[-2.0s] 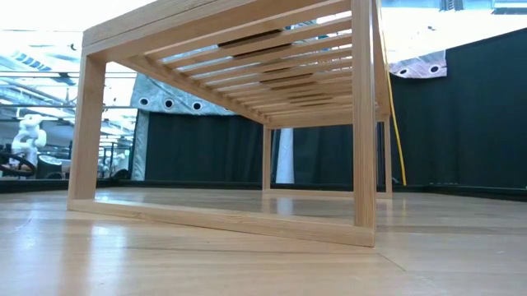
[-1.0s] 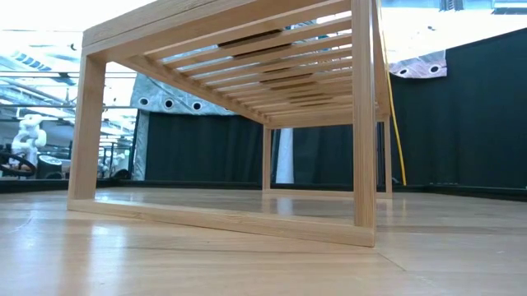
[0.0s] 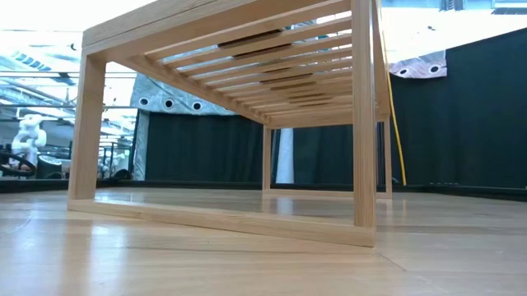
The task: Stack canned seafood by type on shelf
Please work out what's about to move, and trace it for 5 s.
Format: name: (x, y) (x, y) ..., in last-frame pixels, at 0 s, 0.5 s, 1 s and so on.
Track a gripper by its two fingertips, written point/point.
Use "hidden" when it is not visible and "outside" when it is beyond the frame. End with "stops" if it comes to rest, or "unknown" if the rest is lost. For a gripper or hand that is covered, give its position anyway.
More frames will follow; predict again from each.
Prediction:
left gripper: outside outside outside outside outside outside outside outside outside (186, 7)/(189, 9) (167, 23)/(170, 26)
right gripper: outside outside outside outside outside outside outside outside outside (409, 35)/(408, 39) (408, 50)/(407, 53)

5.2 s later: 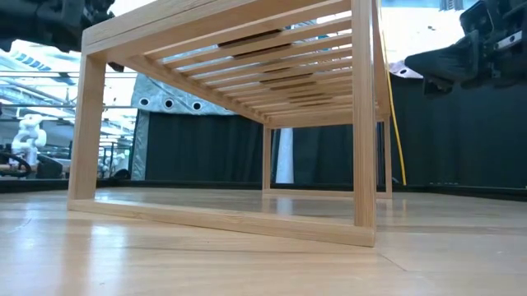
left gripper: (155, 35)/(157, 37) (148, 41)/(150, 44) (140, 48)/(142, 51) (134, 57)/(136, 59) (130, 62)/(131, 65) (127, 62)/(128, 64) (137, 69)/(138, 71) (138, 75)/(139, 77) (135, 71)/(136, 73) stops
right gripper: (407, 60)/(406, 63) (411, 59)/(411, 62) (416, 61)/(415, 65) (422, 65)/(421, 69) stops

